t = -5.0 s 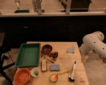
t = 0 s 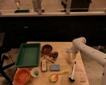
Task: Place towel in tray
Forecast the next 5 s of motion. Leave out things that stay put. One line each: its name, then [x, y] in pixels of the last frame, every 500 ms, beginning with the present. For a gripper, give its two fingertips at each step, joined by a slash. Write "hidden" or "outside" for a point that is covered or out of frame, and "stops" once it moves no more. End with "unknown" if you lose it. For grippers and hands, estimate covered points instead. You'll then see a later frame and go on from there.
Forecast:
robot's right gripper: [73, 59]/[70, 50] [73, 60]/[70, 51] [73, 61]/[70, 52] [74, 59]/[72, 50] [74, 55]/[72, 47] [73, 54]/[71, 46] [72, 55]/[70, 47] [71, 53]/[70, 49] [71, 52]/[71, 51] [71, 51]/[71, 50] [71, 50]/[70, 49]

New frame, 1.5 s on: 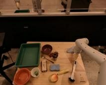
small gray towel: [71, 50] [71, 50] [71, 50] [71, 50] [71, 50] [71, 50] [71, 50] [71, 49] [68, 50] [64, 50] [60, 50]
robot's right gripper: [74, 59]/[72, 50] [74, 55]/[72, 47] [73, 54]/[71, 46] [72, 55]/[70, 47] [71, 53]/[70, 49] [71, 52]/[71, 51] [71, 51]/[71, 50] [71, 50]/[70, 49] [70, 50]/[69, 49] [68, 48]/[68, 48] [65, 48]/[65, 47]

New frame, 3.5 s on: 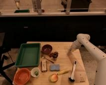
small gray towel: [71, 49] [68, 50] [64, 50] [60, 50] [57, 50] [53, 51] [49, 51] [46, 51] [42, 51] [39, 52] [35, 52]
robot's right gripper: [71, 50]/[70, 49] [70, 50]/[69, 49] [68, 48]/[68, 48] [65, 48]/[65, 47] [61, 48]/[61, 47] [57, 48]/[57, 47] [53, 48]/[53, 48] [48, 50]/[48, 49] [44, 51]/[43, 50] [39, 52]/[38, 51] [36, 54]/[35, 53]

